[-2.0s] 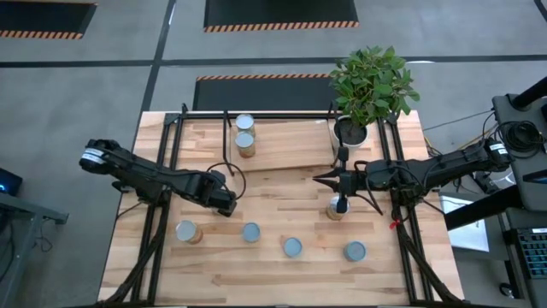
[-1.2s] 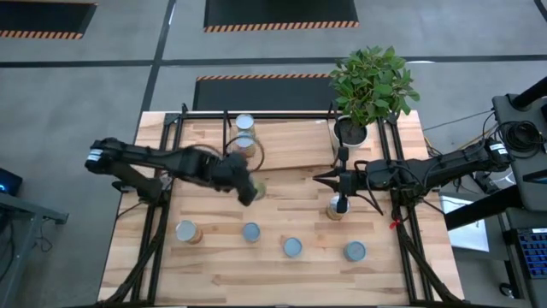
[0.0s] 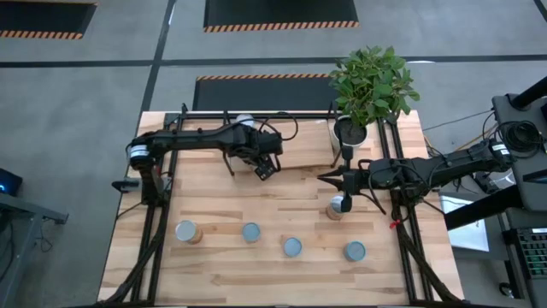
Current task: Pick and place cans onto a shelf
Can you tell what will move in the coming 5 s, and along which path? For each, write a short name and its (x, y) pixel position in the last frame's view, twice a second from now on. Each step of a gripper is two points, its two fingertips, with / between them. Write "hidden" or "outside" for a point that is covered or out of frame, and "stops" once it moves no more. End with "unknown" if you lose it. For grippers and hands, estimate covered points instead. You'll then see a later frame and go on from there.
robot's left gripper: (253, 151)/(263, 165) (253, 150)/(263, 165) (252, 147)/(263, 162) (257, 147)/(266, 163) (265, 148)/(269, 157) (262, 150)/(263, 152) (260, 152)/(260, 152) (256, 154)/(256, 154) (252, 155)/(252, 155) (247, 156)/(247, 156) (247, 154)/(247, 154)

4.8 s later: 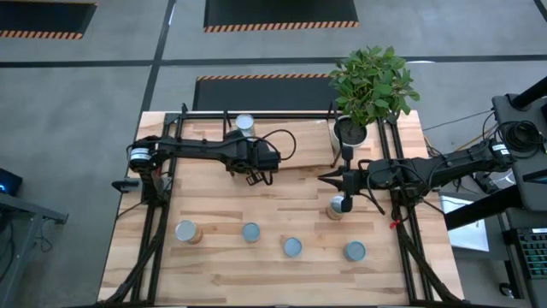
robot's left gripper: (247, 155)/(247, 155) (247, 152)/(247, 152) (262, 162)/(262, 162) (262, 167)/(262, 167) (237, 150)/(237, 150) stops
robot's right gripper: (318, 177)/(318, 177) (318, 177)/(318, 177) (318, 176)/(318, 176) (307, 171)/(307, 171) (283, 158)/(283, 158) (251, 141)/(251, 141) (241, 136)/(241, 136) (246, 137)/(246, 137) (247, 137)/(247, 137) (247, 136)/(247, 136) (261, 135)/(261, 135)

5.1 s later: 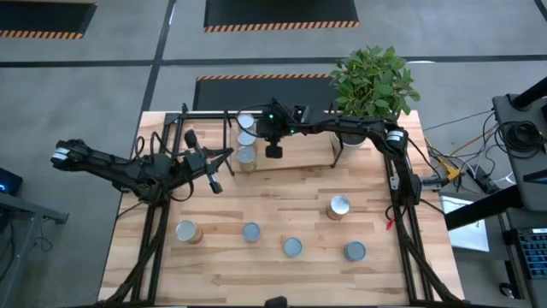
robot's right gripper: (261, 135)/(261, 135) (256, 134)/(256, 134) (256, 133)/(256, 133) (256, 149)/(256, 149) (279, 198)/(279, 198) (317, 204)/(317, 204) (341, 200)/(341, 200) (341, 207)/(342, 194) (341, 213)/(343, 193) (339, 217)/(341, 197) (338, 217)/(340, 199)

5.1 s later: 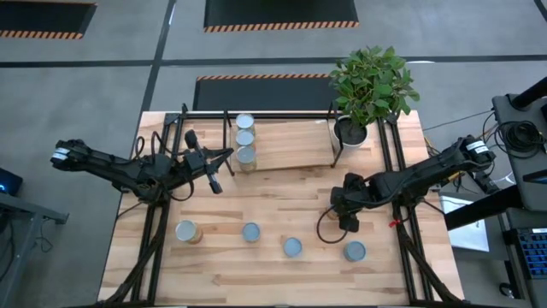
orange-labelled can: (338, 208) (327, 207) (300, 188) (282, 160) (278, 156) stops
robot's right gripper: (338, 216)/(340, 199) (328, 214)/(329, 196) (303, 197)/(301, 178) (286, 170)/(282, 153) (282, 163)/(277, 147) (281, 162)/(276, 145) (280, 162)/(276, 145) (280, 160)/(276, 143) (281, 155)/(278, 136) (293, 156)/(292, 149) (288, 143)/(288, 143)

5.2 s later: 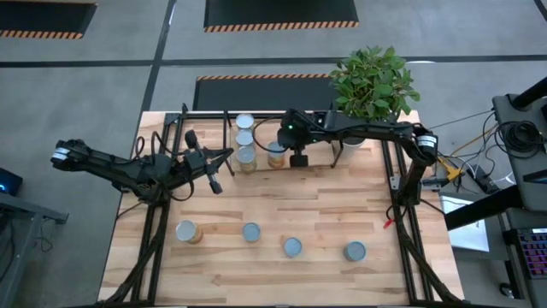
robot's left gripper: (233, 149)/(233, 149) (233, 149)/(233, 149) (233, 149)/(233, 149) (233, 149)/(233, 149) (239, 160)/(239, 160) (249, 199)/(249, 199) (200, 226)/(200, 226) (182, 232)/(190, 235) (175, 229)/(197, 234) (175, 228)/(197, 233) (180, 232)/(197, 237)
robot's right gripper: (285, 142)/(285, 142) (272, 151)/(272, 151) (278, 155)/(278, 155) (282, 154)/(282, 154) (296, 183)/(296, 183) (303, 183)/(303, 183) stops

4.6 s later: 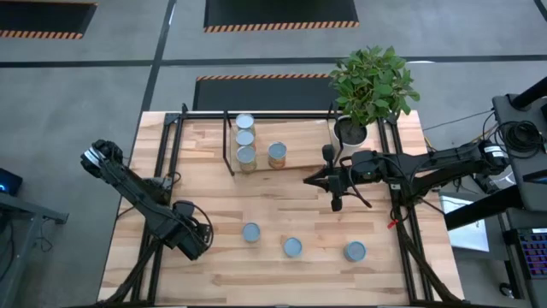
robot's left gripper: (177, 229)/(198, 234) (182, 236)/(200, 241) (216, 201)/(232, 212) (253, 152)/(264, 168) (266, 122)/(276, 139) (268, 108)/(279, 122) (271, 119)/(280, 133) (271, 120)/(281, 135) (273, 118)/(282, 135) (278, 123)/(281, 144) (261, 132)/(268, 152)
robot's right gripper: (303, 181)/(303, 181) (303, 179)/(303, 179) (307, 176)/(307, 176) (316, 175)/(316, 175) (322, 178)/(322, 178) (322, 179)/(322, 179) (322, 179)/(322, 179) (322, 179)/(322, 179) (322, 179)/(322, 179) (319, 167)/(319, 167) (297, 150)/(297, 150)

